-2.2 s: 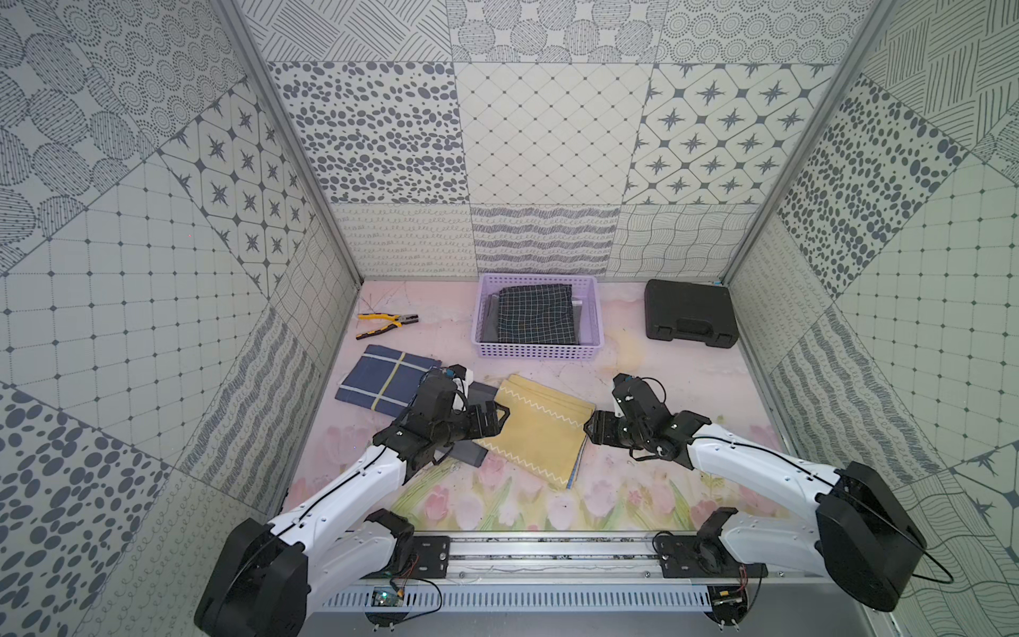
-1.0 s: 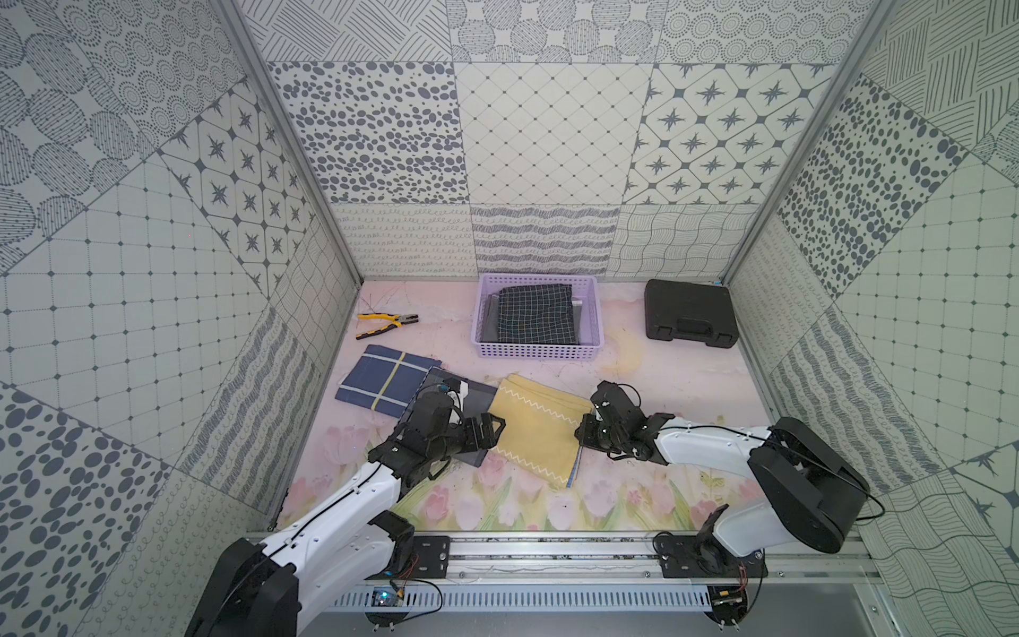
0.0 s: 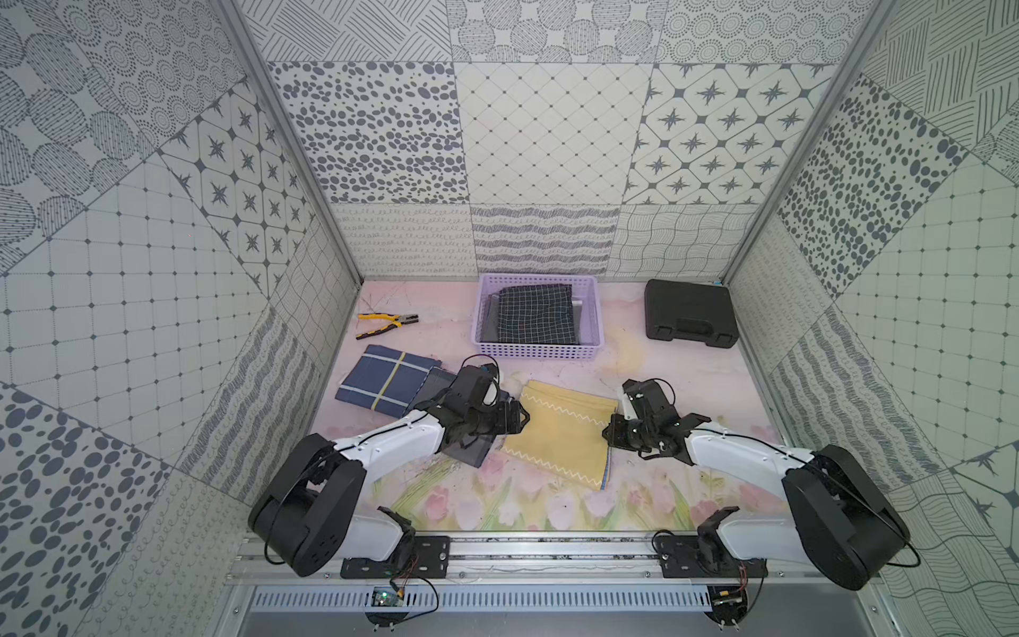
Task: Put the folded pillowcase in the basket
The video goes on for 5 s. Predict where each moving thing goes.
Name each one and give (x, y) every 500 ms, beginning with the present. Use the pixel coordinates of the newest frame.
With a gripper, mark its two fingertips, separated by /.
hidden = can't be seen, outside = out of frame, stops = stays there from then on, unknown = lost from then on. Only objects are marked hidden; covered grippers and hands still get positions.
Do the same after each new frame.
yellow zigzag pillowcase: (560, 433) (565, 435) (565, 435) (565, 433) (563, 411) (556, 373) (550, 334) (540, 305) stops
robot's left gripper: (500, 420)/(528, 418) (519, 417)/(539, 416) (530, 414)/(536, 414) (530, 416)/(532, 416) (525, 395)/(527, 395) (507, 362)/(509, 362) (506, 329)/(507, 329) (501, 301)/(503, 301) (497, 296)/(499, 295) (480, 297)/(507, 287) (467, 328)/(495, 317)
robot's right gripper: (603, 434)/(606, 435) (608, 436)/(611, 437) (609, 437)/(612, 437) (609, 436)/(612, 436) (611, 411)/(614, 411) (602, 362)/(605, 362) (595, 326)/(598, 326) (581, 291)/(584, 292) (572, 290)/(575, 290) (577, 285)/(592, 290) (590, 305)/(619, 311)

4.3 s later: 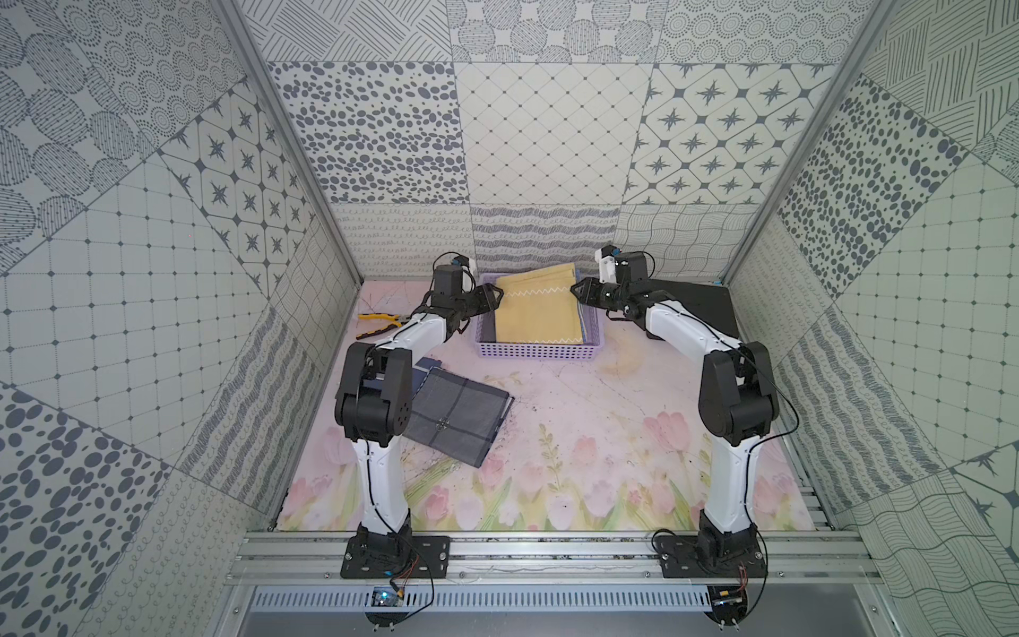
robot's left gripper: (489, 298)/(504, 293) (472, 306)/(500, 296) (470, 363)/(501, 355) (468, 419)/(501, 413) (468, 440)/(503, 434) (492, 435)/(527, 435) (516, 438)/(551, 441) (502, 423)/(538, 425) (486, 428)/(508, 430) (485, 430)/(502, 433) (492, 426)/(493, 426)
robot's right gripper: (572, 288)/(581, 290) (586, 290)/(610, 296) (586, 340)/(616, 342) (588, 377)/(614, 377) (593, 383)/(619, 384) (606, 387)/(636, 392) (616, 392)/(648, 399) (609, 401)/(638, 405) stops

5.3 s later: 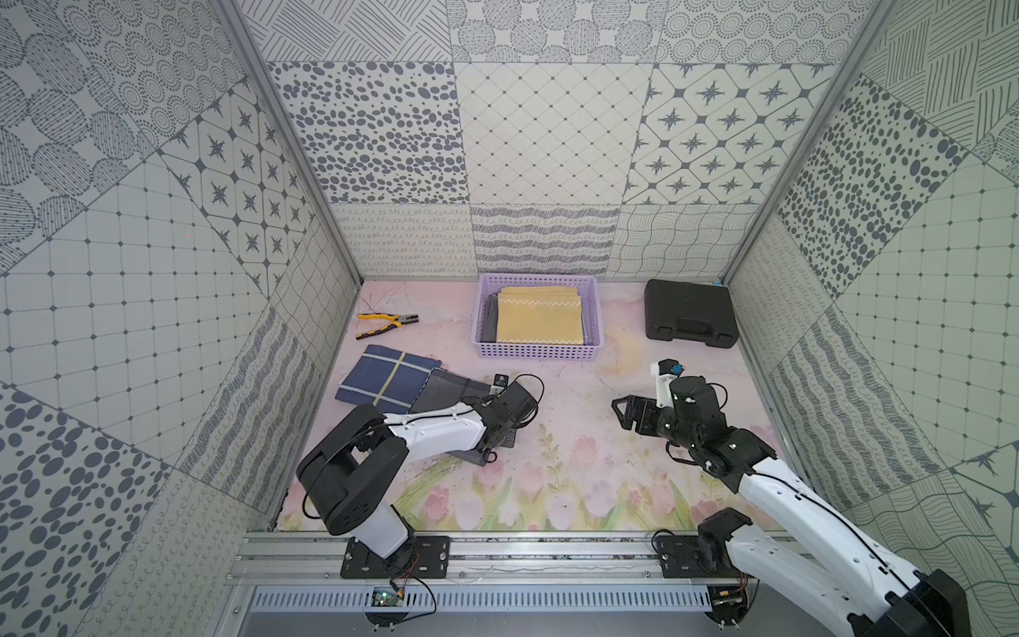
grey folded pillowcase: (455, 416) (497, 419) (529, 424) stops
robot's left gripper: (493, 427)/(494, 427) (532, 425)/(533, 426) (567, 425)/(582, 428) (537, 413)/(560, 415) (485, 415)/(509, 412) (467, 421)/(492, 416) (466, 422)/(490, 416) (467, 420)/(491, 412) (474, 411)/(493, 404) (488, 405)/(495, 403) (491, 406)/(492, 406)
robot's right gripper: (612, 404)/(642, 408) (618, 404)/(649, 410) (623, 413)/(655, 418) (593, 430)/(623, 432) (569, 431)/(592, 433) (560, 430)/(577, 433) (562, 428)/(567, 430) (563, 425)/(564, 425) stops

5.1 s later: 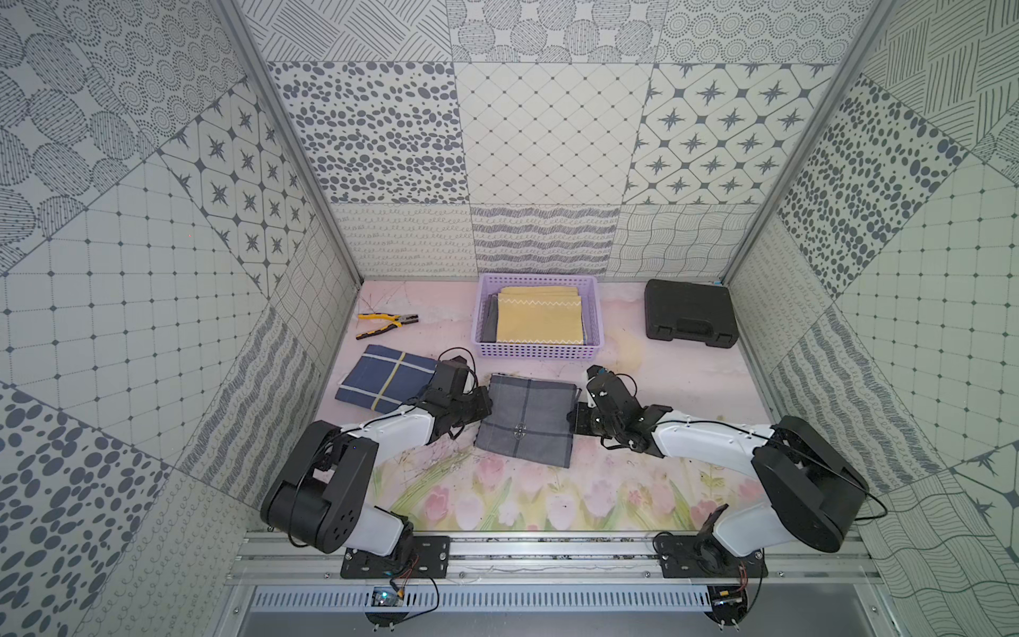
grey folded pillowcase: (527, 419) (530, 401) (538, 358) (544, 317) (540, 303) (537, 311) stops
robot's left gripper: (490, 404)/(491, 404) (488, 384)/(489, 384) (493, 353)/(494, 353) (502, 308)/(503, 307) (504, 292)/(505, 291) (496, 297)/(510, 292) (474, 311)/(502, 299) (441, 362)/(474, 347) (414, 387)/(444, 372) (408, 391)/(438, 382) (413, 391)/(434, 387)
robot's right gripper: (568, 417)/(569, 417) (576, 397)/(577, 397) (582, 346)/(583, 346) (584, 306)/(585, 306) (578, 295)/(579, 295) (570, 297)/(582, 298) (576, 299)/(604, 303) (564, 341)/(594, 340) (574, 356)/(604, 355) stops

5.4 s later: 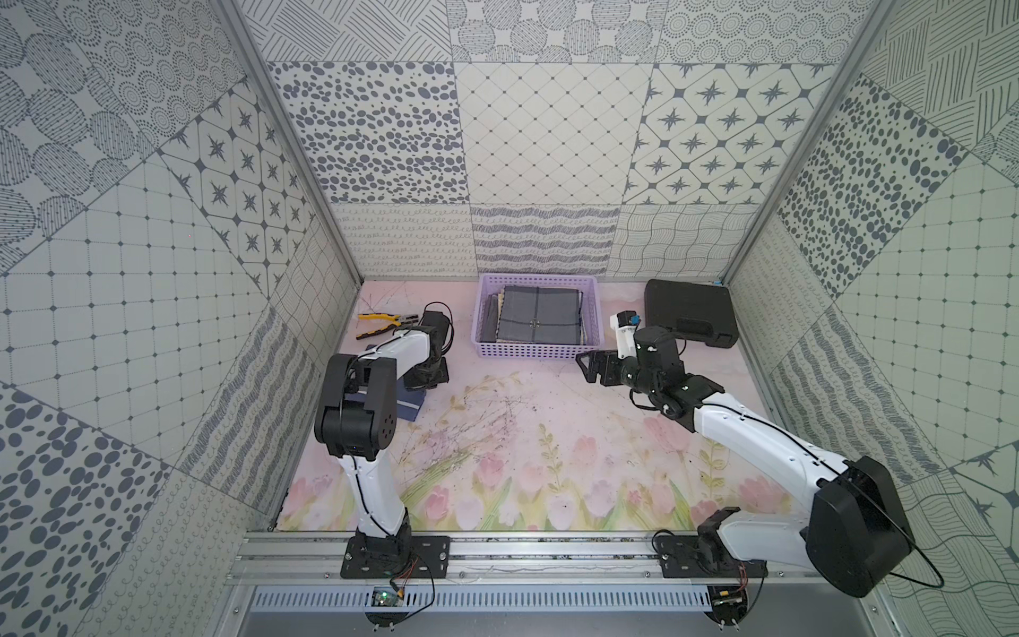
navy striped pillowcase: (387, 381) (390, 392) (431, 414) (479, 419) (508, 422) (508, 422) (507, 422) (507, 422) (506, 422) (518, 419) (526, 418)
robot's left gripper: (424, 388)/(426, 388) (427, 397)/(428, 397) (469, 415)/(470, 415) (528, 425)/(529, 425) (532, 418)/(561, 415) (483, 415)/(512, 407) (460, 419)/(489, 409) (458, 419)/(487, 410) (456, 418)/(486, 409) (461, 413)/(491, 403) (479, 410)/(501, 403)
robot's right gripper: (576, 358)/(606, 357) (576, 358)/(606, 357) (582, 356)/(612, 355) (595, 361)/(627, 361) (594, 380)/(625, 381) (547, 424)/(574, 423) (538, 430)/(559, 432) (530, 429)/(548, 431) (535, 429)/(542, 430) (556, 420)/(557, 421) (563, 419)/(565, 419)

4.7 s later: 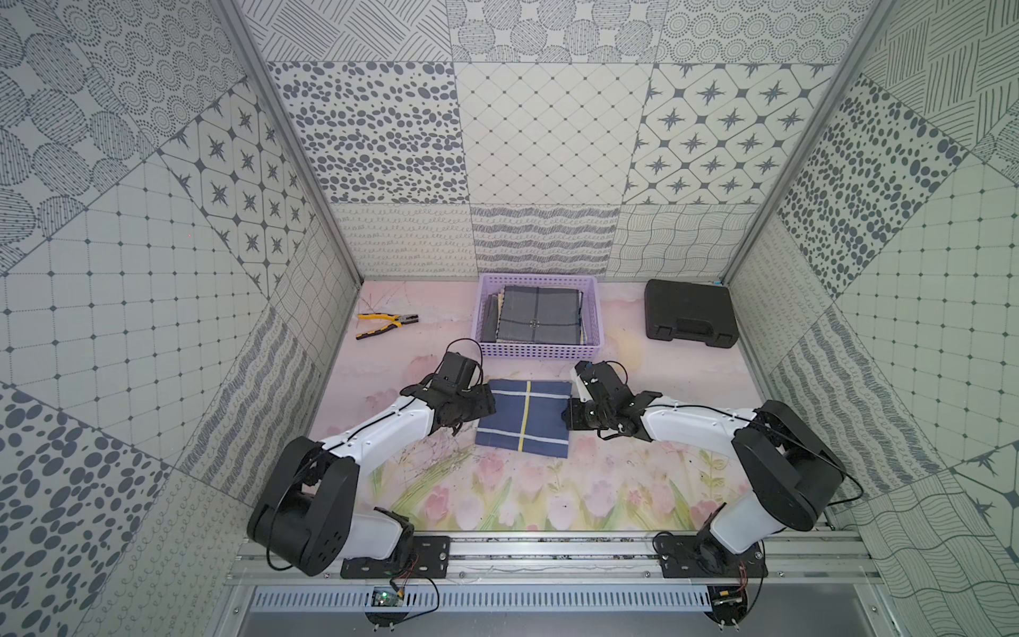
navy striped pillowcase: (525, 417) (527, 418) (528, 419) (530, 412) (535, 376) (539, 331) (538, 305) (535, 306) (536, 312) stops
robot's left gripper: (468, 410)/(494, 402) (483, 409)/(503, 403) (497, 405)/(498, 405) (493, 404)/(495, 403) (495, 372)/(496, 372) (502, 324)/(503, 324) (505, 297)/(506, 297) (500, 299)/(508, 296) (484, 294)/(512, 283) (469, 326)/(499, 316) (442, 365)/(478, 361)
robot's right gripper: (561, 417)/(563, 417) (564, 421)/(565, 421) (565, 422)/(566, 422) (566, 415)/(567, 415) (574, 376)/(575, 376) (579, 324)/(580, 324) (574, 301)/(575, 301) (569, 302)/(573, 302) (573, 300)/(593, 305) (598, 321)/(624, 328) (631, 356)/(667, 356)

